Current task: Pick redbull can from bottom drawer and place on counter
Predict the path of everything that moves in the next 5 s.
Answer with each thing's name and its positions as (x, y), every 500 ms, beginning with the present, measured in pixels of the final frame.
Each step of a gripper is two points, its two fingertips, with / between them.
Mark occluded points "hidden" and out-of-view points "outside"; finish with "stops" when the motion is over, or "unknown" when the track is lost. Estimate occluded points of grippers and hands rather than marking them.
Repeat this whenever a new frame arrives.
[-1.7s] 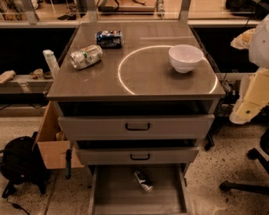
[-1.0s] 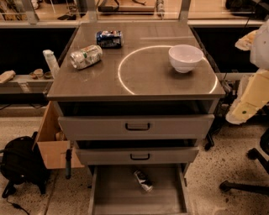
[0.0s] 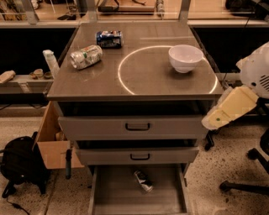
robot gripper: (206, 125)/(238, 65) (197, 129)/(230, 78) (191, 133)/(226, 88) (187, 137)/(224, 95) (186, 140)/(223, 100) (184, 142)/(220, 105) (182, 145)/(216, 110) (181, 148)/(214, 115) (181, 149)/(213, 116) (180, 158)/(212, 126) (179, 167)/(211, 136)

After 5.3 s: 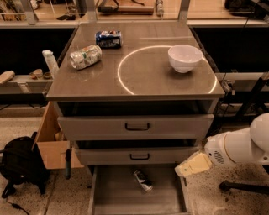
robot gripper: (178, 172)/(209, 142) (172, 171)/(204, 145) (169, 172)/(199, 147) (168, 171)/(198, 148) (168, 173)/(197, 150) (167, 176)/(196, 154) (167, 179)/(195, 157) (167, 182)/(194, 162) (162, 187)/(188, 168) (157, 191)/(182, 172) (155, 191)/(180, 172)

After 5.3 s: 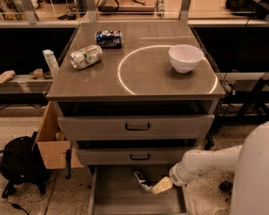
robot gripper: (153, 191)/(178, 172) (152, 190)/(176, 171) (150, 189)/(174, 170) (147, 189)/(171, 171) (143, 189)/(167, 171) (140, 190)/(163, 173) (138, 191)/(161, 174) (137, 191)/(160, 174) (137, 189)/(160, 173) stops

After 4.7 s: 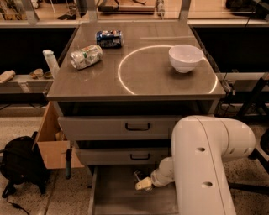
robot gripper: (137, 188)/(159, 173) (137, 188)/(159, 174) (136, 188)/(158, 174) (135, 188)/(157, 175) (134, 188)/(156, 176) (132, 188)/(155, 176) (129, 187)/(153, 176) (131, 187)/(151, 178) (133, 187)/(149, 180) (135, 187)/(147, 182) (135, 187)/(145, 184)

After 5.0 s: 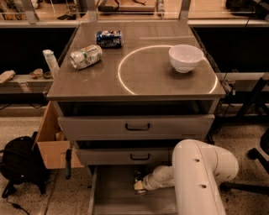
silver Red Bull can: (140, 183) (140, 183) (141, 184) (146, 186) (152, 190) (157, 190) (160, 182) (162, 172) (164, 164) (165, 159) (164, 155)
robot gripper: (135, 187)/(145, 184) (136, 187)/(145, 184) (137, 189)/(147, 185) (142, 193)/(152, 188) (148, 197)/(158, 192) (153, 198)/(164, 193) (156, 191)/(168, 185) (158, 182)/(171, 176) (159, 174)/(172, 168) (159, 169)/(174, 163) (159, 166)/(174, 159)

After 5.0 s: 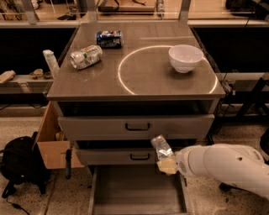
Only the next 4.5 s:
silver Red Bull can: (164, 155) (164, 144) (164, 130) (161, 119) (153, 107) (147, 86) (140, 69) (136, 62) (137, 59) (137, 59)
robot gripper: (159, 166)/(174, 159) (158, 156)/(175, 147) (158, 144)/(177, 133) (155, 135)/(174, 122) (148, 124)/(168, 109) (142, 102)/(161, 89) (135, 84)/(153, 72) (131, 75)/(148, 65) (131, 71)/(147, 62) (130, 71)/(147, 62)

